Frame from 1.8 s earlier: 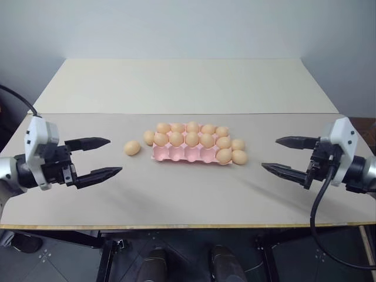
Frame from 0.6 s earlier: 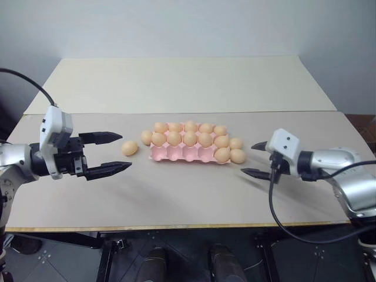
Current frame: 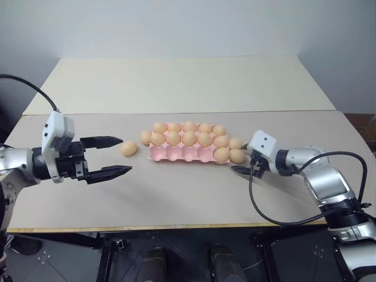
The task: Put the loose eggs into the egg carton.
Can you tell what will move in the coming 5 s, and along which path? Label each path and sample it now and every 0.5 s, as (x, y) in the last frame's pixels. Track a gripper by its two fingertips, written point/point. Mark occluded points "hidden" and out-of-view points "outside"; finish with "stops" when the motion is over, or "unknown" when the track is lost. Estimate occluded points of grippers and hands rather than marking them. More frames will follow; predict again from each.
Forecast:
light brown egg: (237, 156) (248, 161) (211, 141) (205, 153) stops
light brown egg: (236, 144) (237, 146) hidden hidden (239, 153) (239, 153) (241, 153) (232, 145) (193, 140) (187, 150) (189, 150)
left gripper: (123, 141)/(133, 167) (123, 142)/(132, 169) (123, 139)/(132, 166) (122, 137)/(132, 164) (92, 140)/(106, 164) (99, 141)/(112, 165) (104, 141)/(118, 166) (105, 139)/(119, 165) (104, 140)/(119, 166) (102, 140)/(117, 165) (74, 142)/(92, 162)
right gripper: (240, 147)/(230, 167) (250, 156)/(243, 166) (214, 135)/(206, 147) (217, 132)/(204, 153) (281, 144)/(266, 169) (259, 141)/(248, 164) (243, 142)/(237, 161) (227, 137)/(223, 151) (190, 131)/(186, 147) (188, 124)/(179, 148) (266, 132)/(252, 157)

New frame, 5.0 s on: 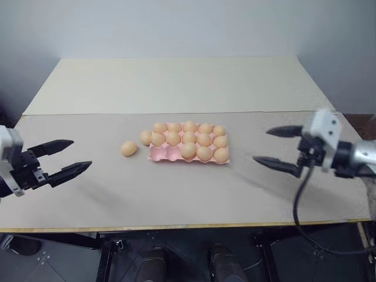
light brown egg: (129, 148) (129, 148) (128, 147) (122, 149) (161, 143) (177, 147) (175, 152) stops
left gripper: (74, 142)/(92, 162) (101, 136)/(119, 151) (117, 137)/(132, 148) (120, 145)/(133, 152) (159, 137)/(171, 149) (174, 130)/(185, 148) (122, 128)/(134, 150) (87, 130)/(101, 153) (123, 120)/(137, 139) (134, 118)/(147, 136) (137, 119)/(148, 137)
right gripper: (266, 132)/(252, 157) (265, 137)/(252, 162) (265, 137)/(252, 163) (267, 135)/(253, 162) (265, 137)/(251, 163) (267, 137)/(251, 164) (268, 138)/(253, 164) (264, 137)/(251, 163) (259, 135)/(247, 162) (261, 135)/(248, 162) (265, 136)/(250, 162)

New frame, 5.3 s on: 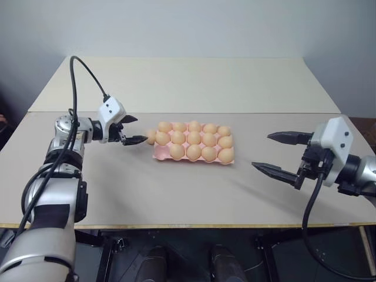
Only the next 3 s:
light brown egg: (151, 137) (150, 137) (149, 137) (148, 132) (146, 125) (158, 144) (158, 152)
left gripper: (138, 119)/(149, 138) (146, 127)/(154, 145) (149, 129)/(155, 147) (146, 127)/(155, 139) (144, 120)/(152, 134) (158, 135)/(163, 152) (127, 132)/(135, 155)

